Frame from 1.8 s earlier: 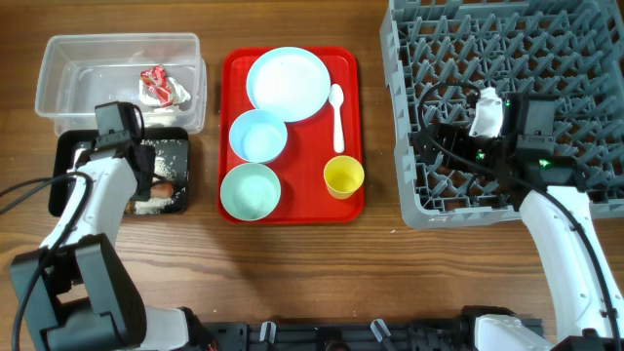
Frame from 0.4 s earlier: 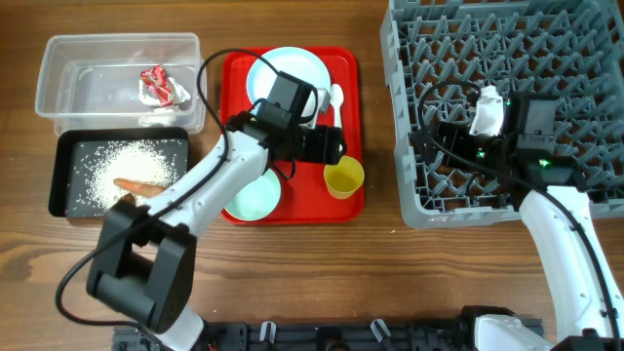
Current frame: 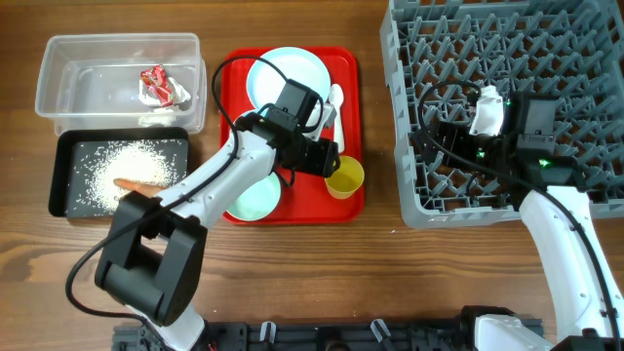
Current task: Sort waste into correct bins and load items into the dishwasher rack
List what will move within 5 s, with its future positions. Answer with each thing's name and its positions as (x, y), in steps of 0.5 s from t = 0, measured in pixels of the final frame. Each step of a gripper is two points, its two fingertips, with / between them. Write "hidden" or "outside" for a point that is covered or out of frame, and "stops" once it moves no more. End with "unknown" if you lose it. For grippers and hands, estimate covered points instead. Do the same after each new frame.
yellow cup: (343, 176) (343, 170) (334, 126) (332, 126) (329, 126) (330, 126) (345, 120) (360, 114) (392, 114) (429, 134) (463, 161)
robot's left gripper: (318, 160)/(338, 165) (328, 165)/(328, 165) (321, 125)/(321, 125) (321, 125)/(321, 125) (320, 125)/(320, 125) (321, 126)/(321, 126) (321, 126)/(321, 126) (320, 125)/(320, 125) (300, 112)/(300, 111) (281, 128)/(287, 125) (263, 136)/(272, 133)
robot's right gripper: (416, 135)/(456, 142) (416, 135)/(456, 142) (397, 112)/(424, 110) (358, 129)/(371, 103) (335, 145)/(345, 118) (328, 140)/(335, 122) (328, 139)/(335, 123) (341, 134)/(348, 121) (390, 122)/(403, 124) (434, 120)/(461, 131) (457, 160)/(489, 171)

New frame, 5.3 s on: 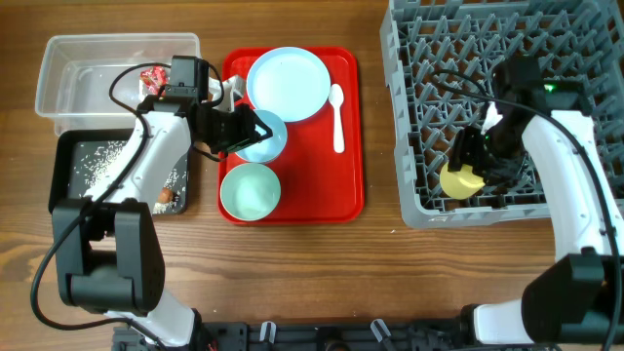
light blue bowl: (258, 136) (258, 136) (258, 136) (258, 136) (258, 136) (259, 136) (263, 136) (319, 69) hidden hidden (455, 20)
robot's left gripper: (263, 136)/(271, 133) (262, 136)/(270, 133) (261, 138)/(268, 135) (240, 129)/(252, 126) (185, 137)/(205, 130) (122, 148)/(156, 129) (127, 152)/(173, 126) stops
robot's right gripper: (453, 169)/(484, 179) (448, 171)/(485, 183) (443, 163)/(493, 177) (412, 94)/(457, 99) (285, 96)/(319, 96) (282, 127)/(304, 129) (288, 139)/(289, 139) (334, 84)/(335, 84) (473, 1)/(473, 1) outside (468, 6)/(468, 6)

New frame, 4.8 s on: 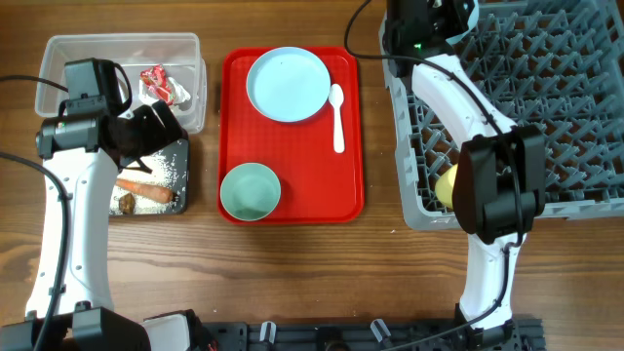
light blue bowl: (456, 18) (452, 24) (436, 25) (441, 23) (446, 21) (434, 33) (421, 53) stops
mint green bowl: (251, 192) (251, 192) (251, 192) (251, 192) (251, 192) (251, 192) (251, 192) (251, 192) (251, 192) (254, 186) (310, 133)
robot's right gripper: (471, 2)/(471, 2) (465, 12)/(466, 11) (451, 12)/(451, 12) (463, 2)/(464, 2) (457, 15)/(457, 15) (439, 19)/(445, 15) (385, 35)/(415, 11) (329, 68)/(370, 44) (272, 167)/(298, 164) (282, 186)/(282, 186) (354, 121)/(355, 121)

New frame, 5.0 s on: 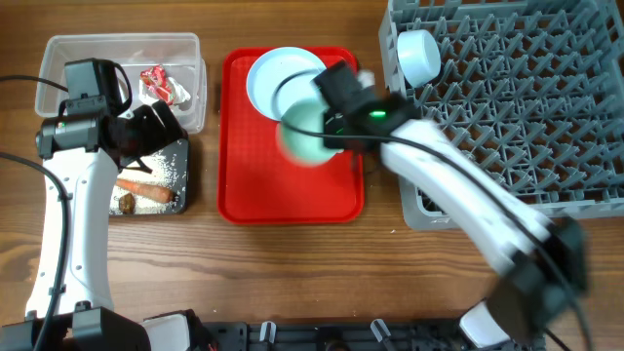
mint green bowl: (310, 133) (471, 74) (479, 80) (463, 92) (448, 104) (430, 123) stops
light blue plate: (289, 84) (289, 84) (289, 84) (289, 84) (289, 84) (289, 84) (289, 84) (289, 84) (285, 91) (278, 104) (276, 117)
robot's right gripper: (354, 121)/(355, 121) (493, 77)/(493, 77) (487, 69)/(487, 69) (473, 77)/(474, 77) (434, 89)/(443, 76) (404, 98)/(428, 63) (305, 91)/(352, 66) (292, 80)/(323, 86) (306, 107)/(321, 113) (319, 112)/(324, 115) (315, 128)/(315, 128)

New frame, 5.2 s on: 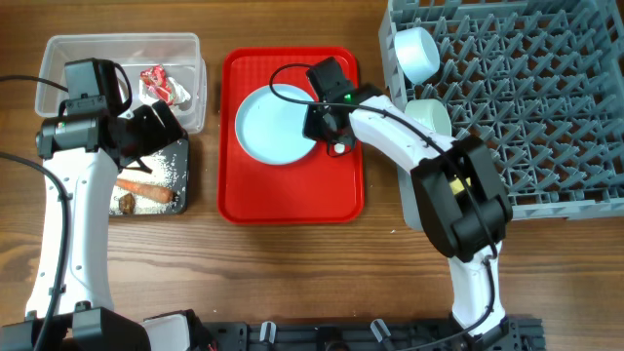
light blue plate: (277, 124) (339, 67) hidden (493, 55) (483, 71) stops
robot's right gripper: (319, 132)/(319, 132) (396, 59)/(397, 59) (530, 21)/(531, 21) (545, 34)/(545, 33) (524, 44)/(524, 44) (489, 46)/(545, 31) (429, 18)/(481, 16) (321, 80)/(346, 78) (331, 104)/(347, 103) (336, 113)/(346, 112) (340, 111)/(344, 111)

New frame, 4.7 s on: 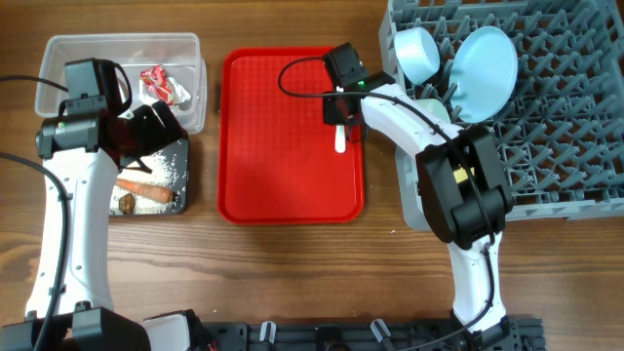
white plastic spoon: (339, 117) (343, 119) (346, 116) hidden hidden (480, 158) stops
robot's right gripper: (339, 111)/(344, 111) (341, 112)/(345, 112) (352, 76)/(357, 76) (470, 81)/(475, 83) (519, 110)/(521, 114) (519, 115)/(527, 137) (490, 86)/(530, 124) (495, 141)/(541, 171) (507, 154)/(563, 179) (462, 179)/(515, 183) (448, 177)/(500, 176)

